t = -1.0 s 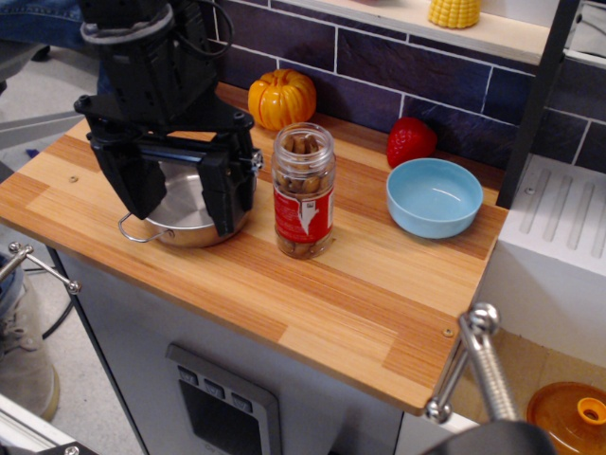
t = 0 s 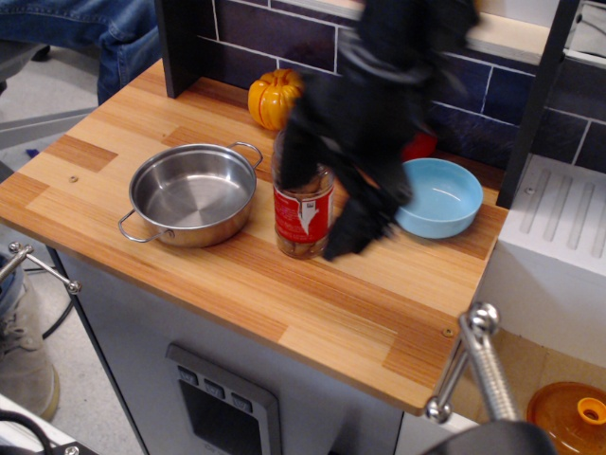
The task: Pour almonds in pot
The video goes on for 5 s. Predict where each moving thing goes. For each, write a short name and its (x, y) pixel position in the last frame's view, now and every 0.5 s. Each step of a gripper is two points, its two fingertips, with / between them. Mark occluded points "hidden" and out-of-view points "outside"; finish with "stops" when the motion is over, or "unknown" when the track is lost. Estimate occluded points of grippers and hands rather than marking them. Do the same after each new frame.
clear almond jar with red label: (304, 192) (304, 192) (304, 192) (304, 192) (298, 186) (275, 182) (246, 186) (272, 168) (276, 160) (281, 154) (283, 136)
steel pot with two handles: (193, 194) (193, 194) (193, 194) (193, 194) (193, 194) (188, 194) (180, 192) stops
brown almonds: (304, 199) (304, 199) (304, 199) (304, 199) (298, 192) (276, 188) (248, 191) (276, 173) (280, 164) (284, 157) (286, 138)
black robot gripper: (288, 185)/(333, 255) (362, 166)/(370, 240) (378, 196)/(364, 259) (347, 173)/(334, 227) (315, 152)/(300, 197) (277, 157)/(257, 200) (247, 165)/(227, 209) (276, 155)/(256, 194) (287, 152)/(260, 188) (292, 147)/(272, 184) (297, 131)/(281, 168)

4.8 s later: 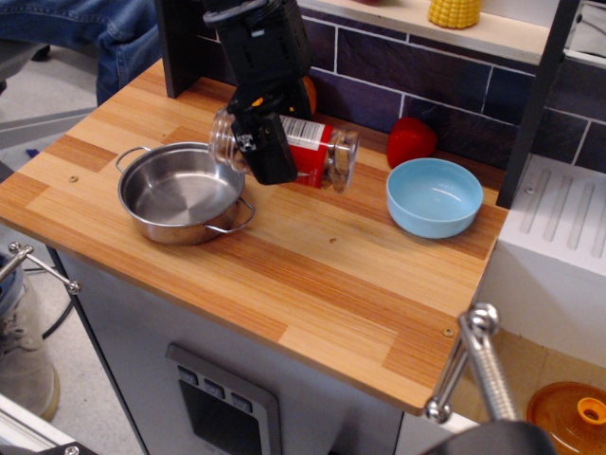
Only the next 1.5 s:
clear almond jar with red label: (284, 150) (282, 114) (258, 91) (245, 81)
brown almonds: (287, 153) (284, 117) (252, 102) (190, 172)
black robot gripper: (295, 144)/(278, 182) (299, 112)/(285, 148) (285, 91)/(274, 125) (278, 81)/(270, 115)

